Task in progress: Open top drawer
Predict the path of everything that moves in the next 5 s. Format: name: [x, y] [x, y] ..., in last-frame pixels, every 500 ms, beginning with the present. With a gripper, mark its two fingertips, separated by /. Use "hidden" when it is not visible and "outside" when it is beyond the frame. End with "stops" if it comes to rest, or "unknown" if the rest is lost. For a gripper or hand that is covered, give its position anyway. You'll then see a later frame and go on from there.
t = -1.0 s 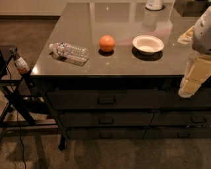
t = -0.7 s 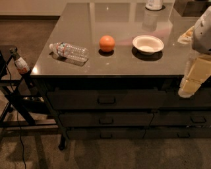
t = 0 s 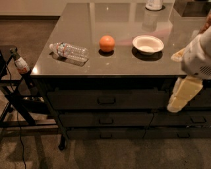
robot gripper with yellow fingers: [172, 58]/[172, 110] [166, 66]/[165, 115] [157, 75]/[154, 121] [146, 85]/[141, 126] [138, 90]/[130, 127] [132, 92]/[123, 123] [128, 92]/[120, 119] [126, 92]/[119, 118] [125, 92]/[118, 118] [129, 94]/[124, 125] [139, 98]/[135, 138]

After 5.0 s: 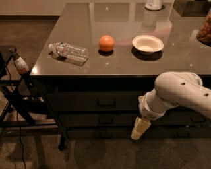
dark gray drawer with metal handle: [106, 98] [106, 98] [106, 98] [106, 98] [106, 98] [106, 99] [106, 100] [106, 103] [107, 110] stops
robot gripper with yellow fingers: [139, 98]/[135, 138] [135, 96]/[130, 132] [131, 94]/[126, 126] [128, 92]/[122, 121] [125, 91]/[119, 119] [123, 94]/[118, 123] [124, 97]/[119, 125] [126, 101]/[122, 131] [130, 109]/[128, 138] [131, 111]/[129, 140] [136, 114]/[135, 147]

